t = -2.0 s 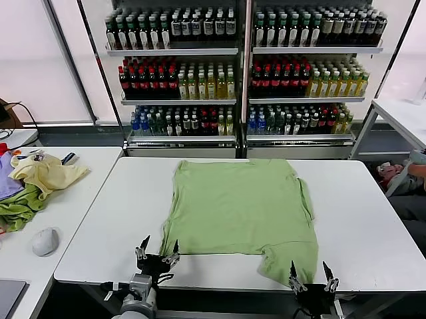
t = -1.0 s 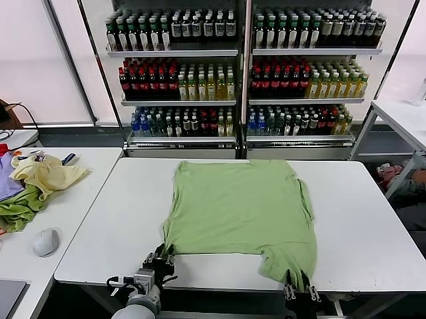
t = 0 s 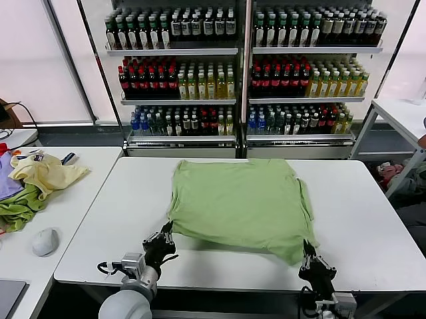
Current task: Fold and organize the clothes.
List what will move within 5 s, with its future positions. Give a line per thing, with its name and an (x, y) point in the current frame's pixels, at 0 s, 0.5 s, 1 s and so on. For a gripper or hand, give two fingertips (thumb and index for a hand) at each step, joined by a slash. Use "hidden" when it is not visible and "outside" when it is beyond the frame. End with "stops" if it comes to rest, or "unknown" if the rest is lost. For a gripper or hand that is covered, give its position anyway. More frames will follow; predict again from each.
green polo shirt: (244, 207) (241, 198) (239, 193) (239, 193) (239, 193) (239, 193) (238, 195) (238, 204) (241, 222) (243, 235) (243, 235)
human hand: (425, 133)/(418, 142) (421, 122)/(405, 140) (419, 118)/(397, 140) (425, 122)/(402, 138) (412, 128)/(393, 151) (408, 130)/(391, 155) (410, 134)/(394, 157) (425, 146)/(415, 163) outside outside (423, 117)/(407, 134)
robot's left gripper: (170, 223)/(171, 223) (173, 207)/(175, 207) (175, 201)/(176, 201) (167, 199)/(177, 201) (161, 207)/(183, 210) (168, 212)/(180, 213) (171, 216)/(173, 216) (168, 226)/(170, 226) (162, 243)/(164, 243) (144, 243)/(160, 245) (147, 222)/(174, 225)
robot's right gripper: (309, 231)/(307, 231) (304, 201)/(302, 202) (294, 187)/(292, 188) (303, 188)/(287, 191) (324, 211)/(299, 212) (311, 220)/(301, 220) (305, 225)/(303, 225) (310, 243)/(307, 243) (321, 260)/(318, 260) (336, 246)/(317, 248) (333, 215)/(304, 217)

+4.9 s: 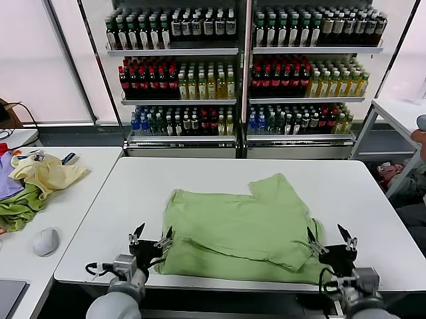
green polo shirt: (243, 235) (243, 235) (243, 234) (240, 233) (238, 231) (236, 229) (236, 230) (236, 241) (235, 245) (235, 245) (225, 243)
human hand: (425, 121)/(411, 136) (413, 108)/(392, 130) (397, 112)/(379, 135) (398, 115)/(383, 139) (409, 107)/(391, 132) (420, 106)/(400, 130) (425, 118)/(408, 138) (424, 129)/(407, 150) (425, 135)/(411, 150) (424, 146)/(407, 168) (405, 136)/(383, 161)
robot's left gripper: (142, 227)/(169, 230) (166, 203)/(190, 207) (167, 189)/(189, 192) (167, 192)/(182, 194) (173, 196)/(175, 197) (169, 190)/(171, 191) (163, 191)/(164, 191) (164, 212)/(165, 212) (158, 220)/(169, 222) (152, 235)/(174, 238) (156, 239)/(164, 239)
robot's right gripper: (337, 222)/(307, 224) (312, 192)/(287, 194) (296, 176)/(274, 178) (287, 179)/(271, 181) (278, 182)/(274, 182) (278, 170)/(276, 170) (288, 176)/(286, 176) (304, 207)/(302, 207) (311, 224)/(298, 224) (321, 232)/(294, 232) (323, 230)/(295, 231)

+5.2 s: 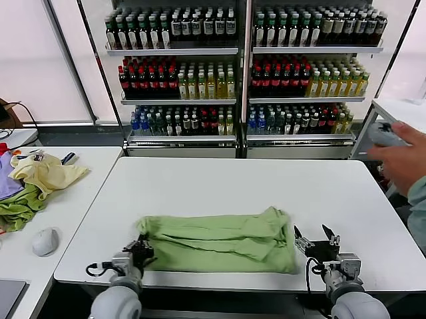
green polo shirt: (218, 243) (168, 235) (183, 236) (198, 238) (201, 238) (200, 238) (191, 236) (132, 216) (124, 211) (171, 219) (194, 221)
human hand: (393, 126)/(367, 152) outside outside outside outside (411, 142)/(399, 171) (386, 126)/(383, 151) (416, 91)/(405, 111) outside outside outside
robot's left gripper: (147, 235)/(149, 234) (98, 209)/(100, 209) (172, 204)/(174, 203) (205, 211)/(215, 209) (174, 213)/(198, 212) (159, 230)/(177, 230) (164, 230)/(167, 230) (112, 200)/(114, 199) (126, 189)/(128, 189) (200, 208)/(202, 209) (222, 199)/(238, 203)
robot's right gripper: (324, 228)/(296, 229) (322, 225)/(294, 226) (322, 224)/(294, 224) (323, 222)/(295, 223) (321, 224)/(293, 224) (322, 223)/(295, 224) (326, 223)/(297, 223) (322, 219)/(294, 219) (318, 220)/(290, 220) (322, 219)/(294, 219) (311, 212)/(283, 213)

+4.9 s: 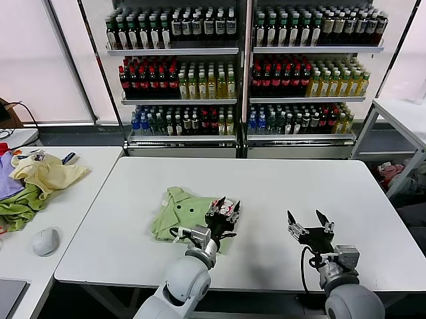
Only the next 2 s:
green polo shirt: (194, 221) (194, 220) (202, 216) (221, 209) (240, 201)
robot's left gripper: (222, 201)/(235, 204) (177, 194)/(203, 196) (145, 200)/(173, 199) (143, 200)/(171, 200) (150, 202)/(177, 202)
robot's right gripper: (318, 214)/(289, 214) (261, 209)/(236, 210) (227, 211)/(215, 212) (255, 192)/(253, 192) (295, 178)/(281, 180)

